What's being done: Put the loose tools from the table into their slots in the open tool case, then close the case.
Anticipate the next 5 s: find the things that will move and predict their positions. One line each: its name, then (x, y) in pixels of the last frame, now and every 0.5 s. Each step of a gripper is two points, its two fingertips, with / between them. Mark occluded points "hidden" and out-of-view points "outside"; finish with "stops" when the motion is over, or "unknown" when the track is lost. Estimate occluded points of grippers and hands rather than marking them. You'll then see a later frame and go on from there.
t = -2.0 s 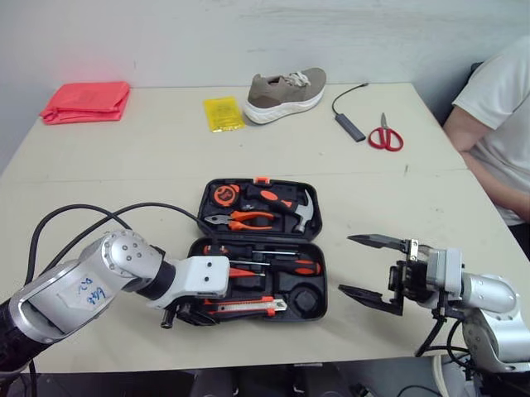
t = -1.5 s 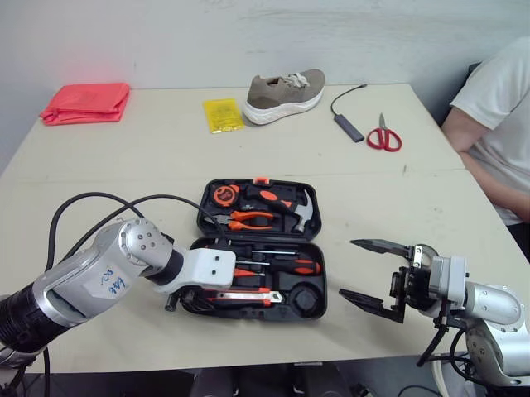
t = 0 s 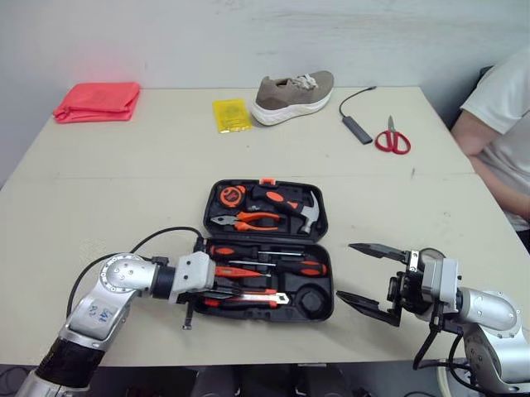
black tape roll: (431, 261) (431, 263) (431, 263) (431, 263) (426, 259) (428, 259) (427, 259) (391, 271) (347, 286) (313, 298) (318, 296)
left gripper: (241, 294)/(243, 290) (247, 294)/(247, 290) (239, 275)/(239, 266) (91, 271)/(58, 248) (121, 253)/(89, 227) (232, 271)/(211, 222) (263, 283)/(249, 229) (261, 290)/(249, 235) (256, 296)/(245, 239) (252, 301)/(243, 244) (252, 302)/(242, 246)
right gripper: (336, 293)/(348, 245) (337, 290)/(350, 243) (356, 274)/(377, 232) (508, 318)/(528, 280) (494, 292)/(528, 261) (445, 297)/(460, 261) (415, 291)/(427, 259) (379, 297)/(385, 271) (340, 308)/(337, 286) (310, 316)/(301, 298) (318, 315)/(310, 295)

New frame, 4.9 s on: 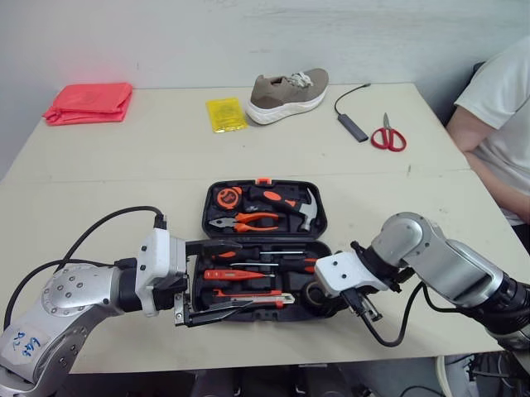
black tape roll: (317, 294) (320, 300) (317, 299) (316, 301) (315, 300) (313, 297) (311, 294) (311, 291) (315, 290) (316, 290) (317, 283)
black plastic tool case: (265, 251) (266, 254) (265, 253) (265, 253) (262, 253) (258, 254) (257, 251) (257, 248) (260, 246) (262, 246) (263, 239)
left gripper: (253, 302)/(243, 246) (246, 304)/(236, 248) (239, 301)/(229, 246) (194, 278)/(180, 243) (177, 259)/(165, 243) (198, 251)/(194, 245) (176, 244)/(169, 239) (173, 220)/(152, 213) (200, 212)/(190, 207) (209, 217)/(206, 212) (210, 214)/(205, 209)
right gripper: (316, 313)/(308, 294) (325, 323)/(316, 299) (311, 312)/(306, 301) (307, 285)/(305, 279) (307, 261)/(306, 255) (305, 246)/(304, 240) (319, 238)/(321, 229) (316, 222)/(318, 217) (303, 216)/(304, 212) (305, 216)/(306, 211) (308, 211)/(309, 207)

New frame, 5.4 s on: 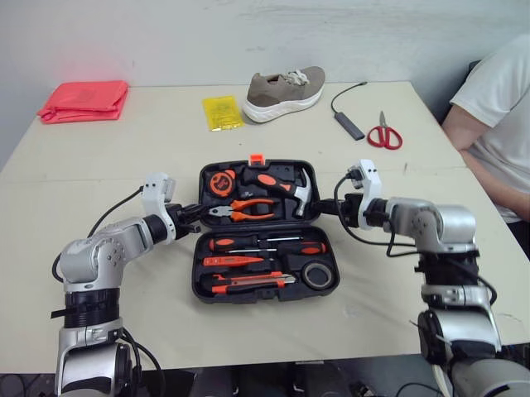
black plastic tool case: (263, 232) (261, 218) (267, 247) (269, 254) (263, 257) (250, 257) stops
left gripper: (209, 210)/(204, 205) (201, 201)/(197, 194) (193, 246)/(171, 220) (201, 219)/(191, 207) (207, 216)/(204, 212) (206, 239)/(204, 234) (194, 221)/(191, 216) (231, 232)/(229, 228) (262, 245)/(259, 241) (264, 248)/(261, 243) (265, 249)/(262, 245)
right gripper: (310, 207)/(311, 203) (319, 200)/(321, 194) (328, 227)/(341, 216) (333, 278)/(339, 272) (328, 291)/(330, 287) (316, 251)/(317, 247) (329, 228)/(331, 224) (312, 248)/(312, 243) (285, 268)/(286, 263) (296, 282)/(297, 278) (287, 285)/(288, 281)

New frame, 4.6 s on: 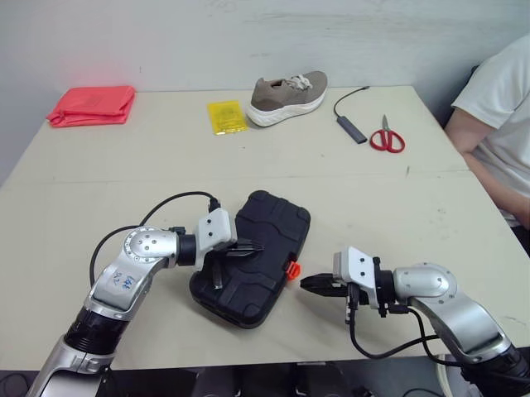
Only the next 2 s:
black plastic tool case: (251, 259) (249, 260) (243, 260) stops
left gripper: (264, 248)/(262, 244) (265, 249)/(263, 245) (267, 254)/(265, 250) (248, 252)/(243, 245) (217, 246)/(210, 232)
right gripper: (300, 285)/(301, 281) (283, 285)/(285, 280) (279, 268)/(280, 263) (298, 249)/(300, 241) (331, 237)/(334, 222)

